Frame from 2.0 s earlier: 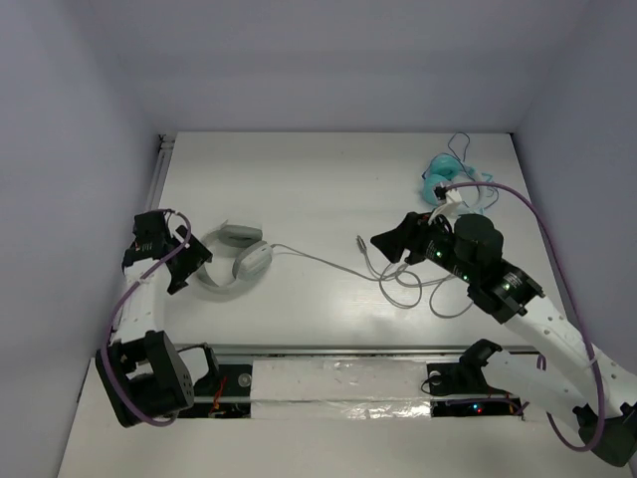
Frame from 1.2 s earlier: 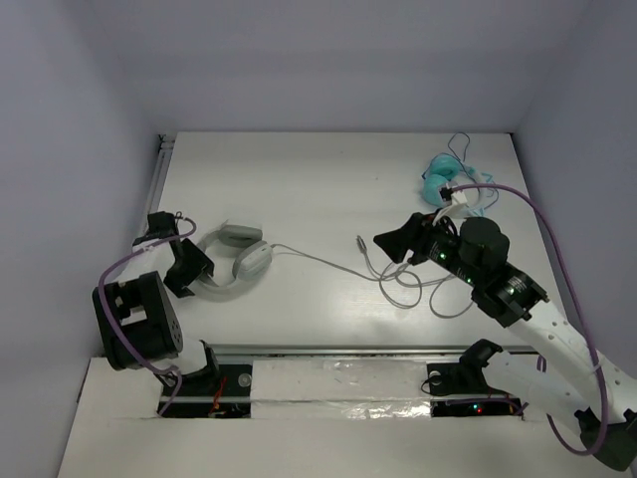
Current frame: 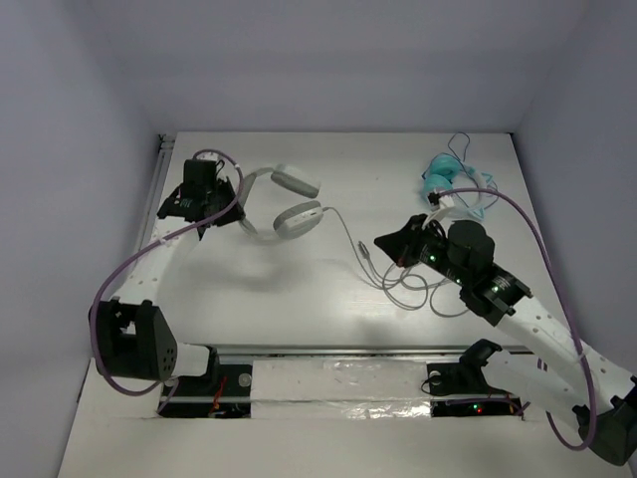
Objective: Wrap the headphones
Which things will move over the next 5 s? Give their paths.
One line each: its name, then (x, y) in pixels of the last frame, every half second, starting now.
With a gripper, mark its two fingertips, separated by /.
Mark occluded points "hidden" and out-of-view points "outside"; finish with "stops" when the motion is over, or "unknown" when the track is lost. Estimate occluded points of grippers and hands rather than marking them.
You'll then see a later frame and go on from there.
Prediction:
white wired headphones: (281, 203) (311, 194) (317, 195) (322, 158) (322, 153) (322, 140) (320, 133) (314, 136) (298, 149) (303, 179) (328, 219)
robot's left gripper: (241, 215)/(242, 214) (271, 198)/(272, 198) (281, 197)/(281, 197) (284, 143)/(285, 143) (292, 162)/(293, 161) (294, 149)/(294, 148) (295, 145)/(295, 145) (288, 146)/(288, 145) (267, 184)/(268, 184) (268, 196)/(269, 196) (287, 227)/(288, 227)
robot's right gripper: (375, 239)/(375, 239) (363, 247)/(385, 242) (364, 247)/(380, 245) (364, 248)/(372, 246) (358, 248)/(373, 243) (348, 255)/(367, 249) (343, 239)/(359, 234) (345, 230)/(345, 230) (358, 252)/(358, 252) (320, 300)/(320, 299) (318, 277)/(318, 277)

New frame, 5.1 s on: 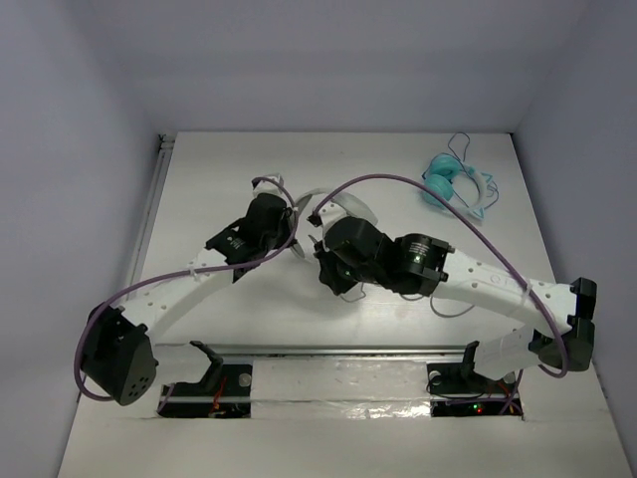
white wired headphones: (333, 227) (332, 254) (337, 271) (345, 281) (350, 284) (354, 260) (355, 239) (356, 221) (357, 212) (357, 207) (355, 197)
robot's left gripper: (290, 230)/(291, 230) (290, 244)/(291, 244) (298, 254)/(299, 254) (312, 257)/(313, 257) (322, 257)/(322, 257) (323, 233)/(323, 233) (318, 218)/(319, 218) (320, 195)/(320, 196) (319, 189)/(320, 190) (316, 187)/(316, 187) (314, 178)/(314, 178)
robot's right gripper: (322, 275)/(323, 274) (350, 255)/(350, 255) (376, 231)/(376, 231) (383, 236)/(389, 233) (372, 241)/(384, 237) (360, 250)/(376, 244) (347, 251)/(364, 246) (344, 249)/(359, 245) (351, 243)/(353, 243) (356, 251)/(357, 251) (353, 248)/(373, 245)

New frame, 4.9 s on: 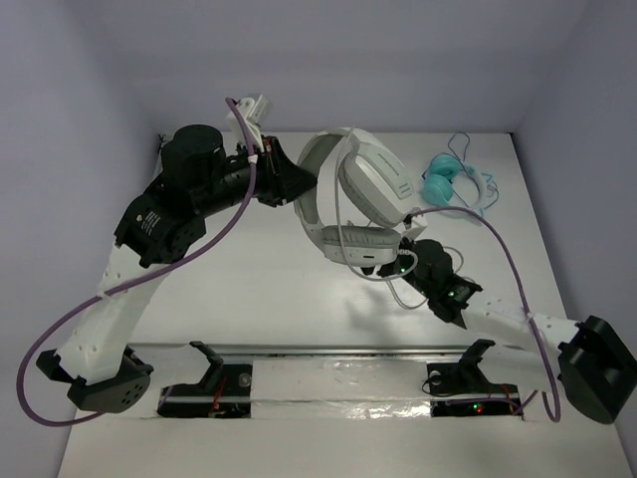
white wired headphones: (355, 197) (353, 196) (351, 197) (351, 202) (349, 194) (355, 156) (329, 143) (312, 182) (322, 231) (330, 254) (337, 272)
robot's left gripper: (314, 178)/(315, 179) (310, 176)/(311, 177) (309, 178)/(310, 178) (307, 182)/(308, 182) (305, 183)/(306, 183) (307, 152)/(308, 152) (279, 157)/(280, 157) (260, 190)/(260, 190) (285, 232)/(285, 232) (288, 248)/(288, 248) (295, 255)/(296, 256)
robot's right gripper: (354, 250)/(373, 247) (363, 242)/(371, 241) (355, 240)/(379, 238) (354, 232)/(377, 230) (353, 223)/(355, 223) (334, 254)/(334, 253) (325, 298)/(325, 298) (320, 301)/(321, 301) (345, 278)/(345, 277) (368, 252)/(368, 251) (387, 227)/(387, 227)

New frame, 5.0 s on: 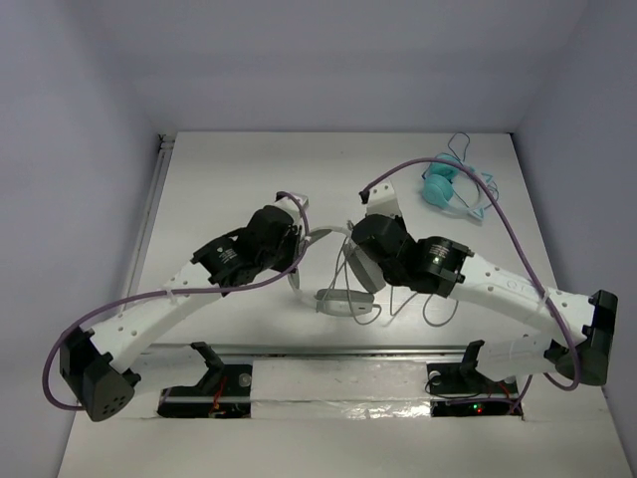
white wired headphones: (337, 272) (345, 281) (351, 278) (358, 256) (376, 210) (364, 171) (359, 156) (350, 142) (331, 142) (327, 203) (336, 255)
robot's left gripper: (295, 255)/(296, 256) (305, 259)/(306, 260) (313, 252)/(313, 253) (318, 230)/(319, 230) (330, 185)/(331, 185) (315, 157)/(316, 157) (314, 150)/(315, 150) (306, 136)/(307, 136) (289, 153)/(289, 153) (278, 208)/(279, 208) (290, 253)/(291, 253)
robot's right gripper: (387, 227)/(387, 227) (386, 228)/(388, 228) (374, 233)/(383, 232) (365, 250)/(377, 248) (360, 261)/(371, 259) (354, 270)/(365, 268) (349, 276)/(357, 274) (344, 284)/(351, 282) (325, 314)/(325, 314) (315, 322)/(315, 322) (354, 285)/(354, 285)

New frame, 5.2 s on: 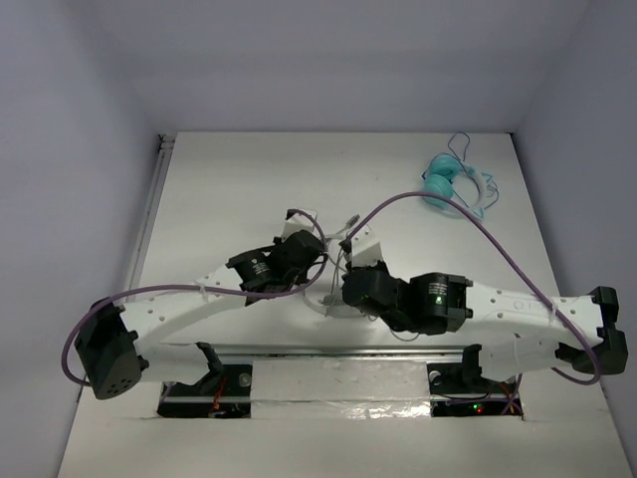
white wired headphones: (340, 276) (348, 268) (362, 223) (363, 247) (356, 272) (347, 292) (348, 300) (354, 282) (362, 247) (362, 209) (354, 174)
robot's left gripper: (296, 263)/(297, 263) (305, 256)/(305, 256) (315, 219)/(315, 219) (320, 235)/(320, 235) (310, 260)/(311, 261) (309, 274)/(309, 274) (310, 277)/(310, 278) (319, 259)/(320, 260) (323, 211)/(324, 211) (318, 179)/(319, 179) (308, 156)/(309, 156)
robot's right gripper: (357, 277)/(357, 277) (344, 282)/(344, 282) (325, 314)/(325, 314) (306, 299)/(306, 299) (344, 282)/(344, 282) (371, 256)/(371, 256) (385, 252)/(391, 250) (370, 256)/(378, 253) (356, 258)/(371, 254) (357, 263)/(360, 262) (378, 257)/(379, 256)

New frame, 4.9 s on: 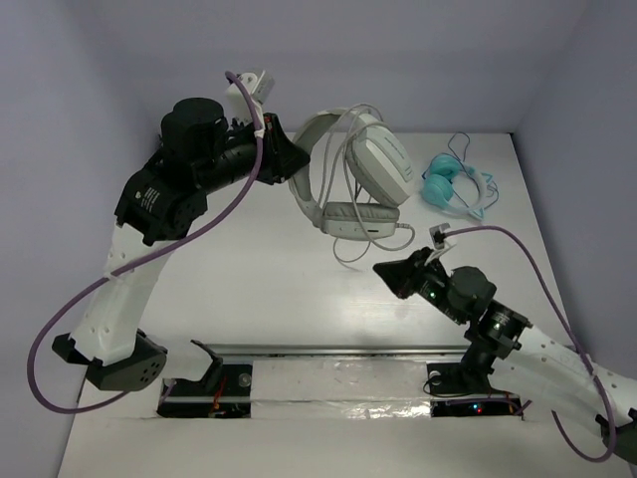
white wired headphones: (354, 174) (354, 173) (355, 174) (355, 171) (352, 129) (328, 135) (320, 191) (334, 262) (338, 290) (343, 297) (344, 294)
robot's left gripper: (307, 155)/(308, 155) (308, 151)/(309, 151) (309, 152)/(310, 153) (311, 152)/(311, 152) (305, 121)/(306, 121) (267, 120)/(268, 120) (275, 191)/(276, 191) (295, 243)/(296, 243) (300, 268)/(300, 268) (308, 270)/(309, 270) (309, 255)/(309, 255)
robot's right gripper: (374, 263)/(377, 262) (376, 237)/(398, 239) (357, 246)/(375, 244) (347, 241)/(354, 240) (334, 264)/(334, 264) (321, 321)/(321, 321) (329, 308)/(329, 308) (370, 269)/(370, 269) (390, 244)/(390, 244) (395, 244)/(395, 244) (389, 252)/(391, 252)

